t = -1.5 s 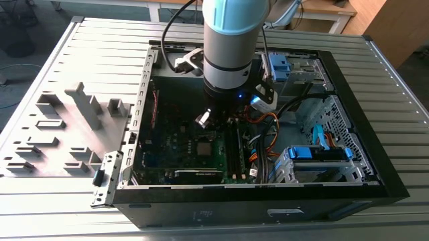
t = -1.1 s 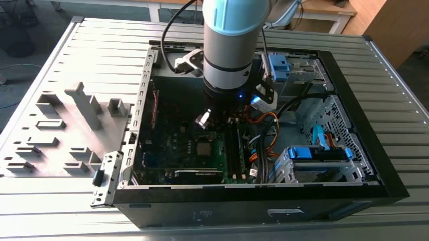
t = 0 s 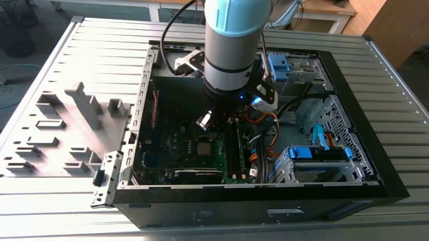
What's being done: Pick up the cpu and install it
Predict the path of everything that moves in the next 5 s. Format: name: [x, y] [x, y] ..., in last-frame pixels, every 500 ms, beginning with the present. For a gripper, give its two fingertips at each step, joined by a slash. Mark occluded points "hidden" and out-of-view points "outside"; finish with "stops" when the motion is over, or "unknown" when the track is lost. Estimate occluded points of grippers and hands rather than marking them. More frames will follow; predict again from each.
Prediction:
gripper: [221, 131]/[221, 132] [221, 133]/[221, 133] [222, 134]/[222, 134] [223, 135]/[222, 135] stops

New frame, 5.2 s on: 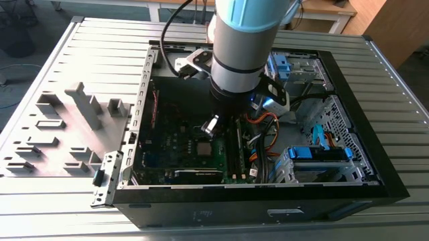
gripper: [225, 136]/[225, 136] [226, 133]/[226, 133] [226, 129]/[226, 130] [227, 128]/[226, 128] [226, 127]/[226, 127] stops

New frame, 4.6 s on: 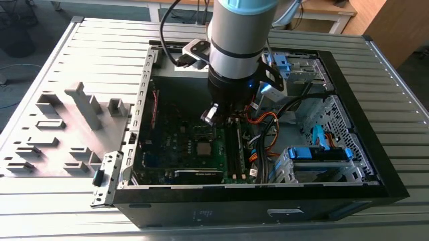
metal CPU socket load plate: [204, 132] [204, 136] [204, 139] [204, 143] [204, 147] stops

